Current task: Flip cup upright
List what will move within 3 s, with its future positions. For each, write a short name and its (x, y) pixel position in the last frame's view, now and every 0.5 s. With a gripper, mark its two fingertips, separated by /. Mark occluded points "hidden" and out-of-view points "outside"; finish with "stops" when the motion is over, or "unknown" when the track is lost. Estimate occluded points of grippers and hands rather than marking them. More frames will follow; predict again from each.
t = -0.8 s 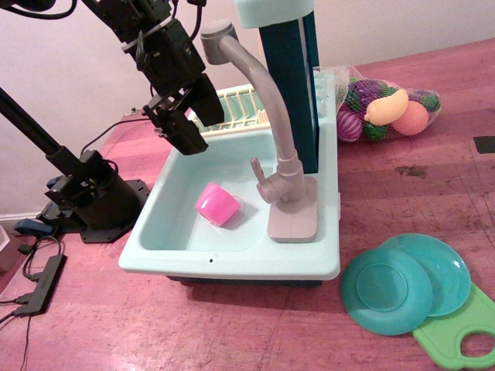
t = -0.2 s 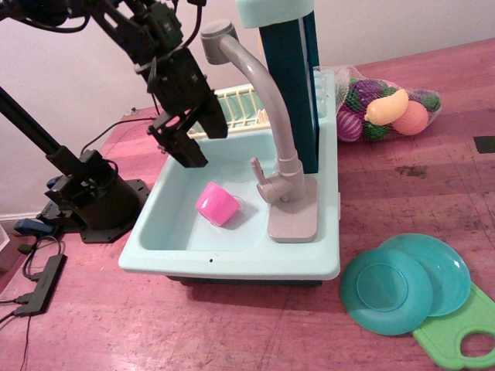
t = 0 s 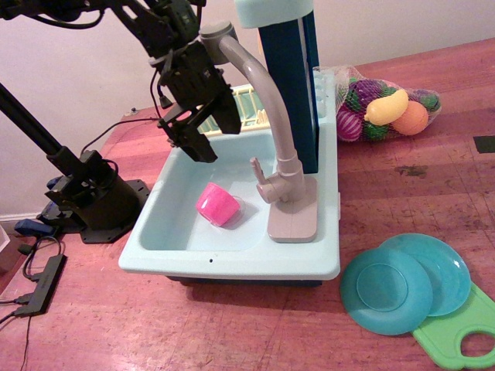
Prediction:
pink plastic cup: (217, 204) (217, 204) (217, 204) (217, 204) (219, 202) (225, 197) (229, 185)
black robot gripper: (212, 160)/(235, 132) (217, 178)/(242, 153) (208, 191)/(233, 167) (207, 206)/(231, 182) (213, 218)/(235, 194) (214, 209)/(227, 194) (217, 198)/(225, 186)

